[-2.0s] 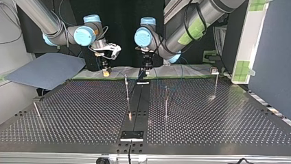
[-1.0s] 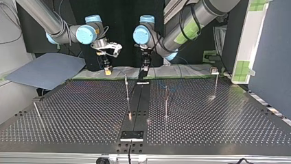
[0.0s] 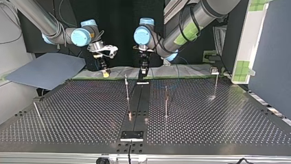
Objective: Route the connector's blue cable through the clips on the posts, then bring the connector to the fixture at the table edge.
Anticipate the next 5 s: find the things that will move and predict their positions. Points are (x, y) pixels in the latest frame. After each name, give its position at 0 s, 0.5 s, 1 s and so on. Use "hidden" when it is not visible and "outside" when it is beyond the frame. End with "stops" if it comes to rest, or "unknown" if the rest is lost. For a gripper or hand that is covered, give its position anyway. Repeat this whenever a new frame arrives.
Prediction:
small connector: (108, 71) (104, 72) (100, 72) stops
robot's right gripper: (107, 74) (100, 75) stops

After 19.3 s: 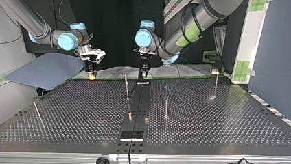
small connector: (95, 74) (100, 71) (105, 69) (110, 66) (105, 70) (101, 70) (95, 73) (94, 74) (93, 76) (91, 77) (88, 78)
robot's left gripper: (144, 76) (144, 76) (144, 74) (139, 75) (136, 79) (136, 77) (139, 75) (137, 78) (139, 80) (138, 86) (139, 90)
robot's right gripper: (93, 76) (94, 75) (107, 71) (109, 67) (105, 72) (100, 72) (94, 75) (92, 78) (91, 79) (89, 79) (86, 80)

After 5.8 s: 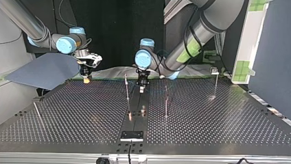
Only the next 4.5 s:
blue cable: (153, 77) (153, 76) (153, 76) (153, 75) (149, 76) (146, 76) (142, 77) (138, 77) (135, 78) (135, 79)
small connector: (90, 78) (90, 78) (90, 77) (90, 77) (80, 80) (69, 84) (58, 86) (46, 87) (37, 88) (39, 91)
robot's left gripper: (142, 89) (137, 79) (134, 74) (131, 72) (127, 66) (123, 57) (132, 57) (143, 52) (153, 44) (165, 36)
robot's right gripper: (88, 79) (89, 79) (89, 79) (89, 78) (88, 78) (72, 82) (55, 88) (42, 85) (32, 89) (35, 92)

